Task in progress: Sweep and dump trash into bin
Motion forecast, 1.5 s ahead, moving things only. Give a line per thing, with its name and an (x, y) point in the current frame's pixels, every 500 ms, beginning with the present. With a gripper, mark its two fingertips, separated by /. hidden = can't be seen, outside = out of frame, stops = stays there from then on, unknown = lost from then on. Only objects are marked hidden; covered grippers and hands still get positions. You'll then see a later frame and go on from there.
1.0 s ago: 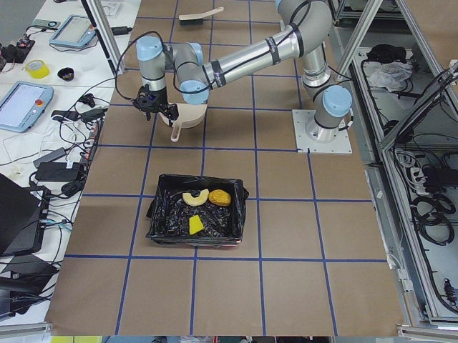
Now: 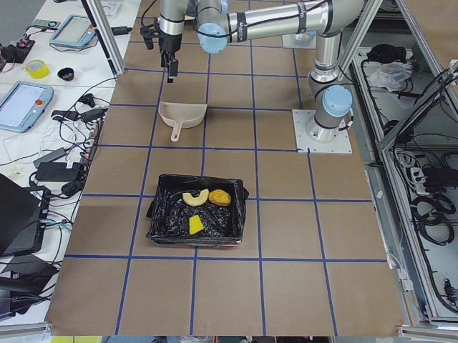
robot's left gripper: (169, 83)/(163, 69) (181, 60)/(182, 46) (196, 53)/(198, 41) (209, 52)/(211, 38)

